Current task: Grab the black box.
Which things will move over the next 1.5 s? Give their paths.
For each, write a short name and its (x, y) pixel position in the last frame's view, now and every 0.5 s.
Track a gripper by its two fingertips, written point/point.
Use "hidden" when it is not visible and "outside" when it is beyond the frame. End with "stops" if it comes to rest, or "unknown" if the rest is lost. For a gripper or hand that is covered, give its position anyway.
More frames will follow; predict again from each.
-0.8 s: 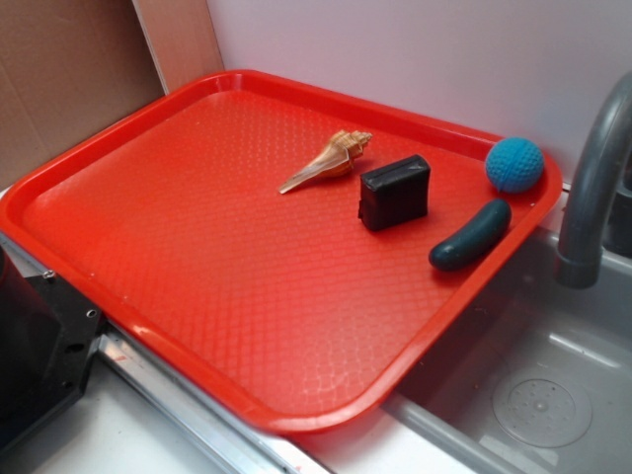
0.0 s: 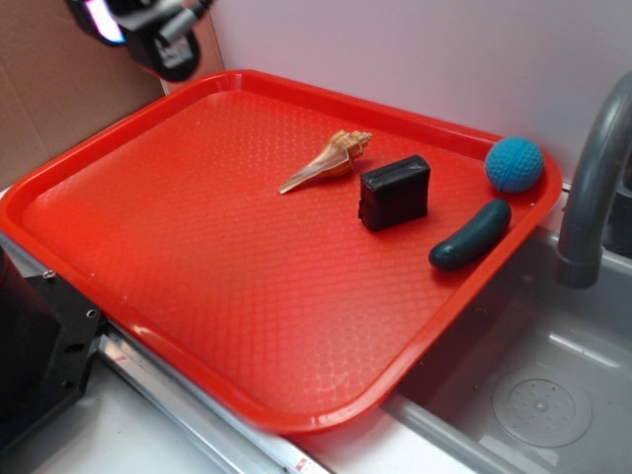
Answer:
robot's right gripper: (133, 38)/(182, 61) (265, 109)/(312, 136) (361, 167)/(399, 204) (407, 190)/(434, 222)

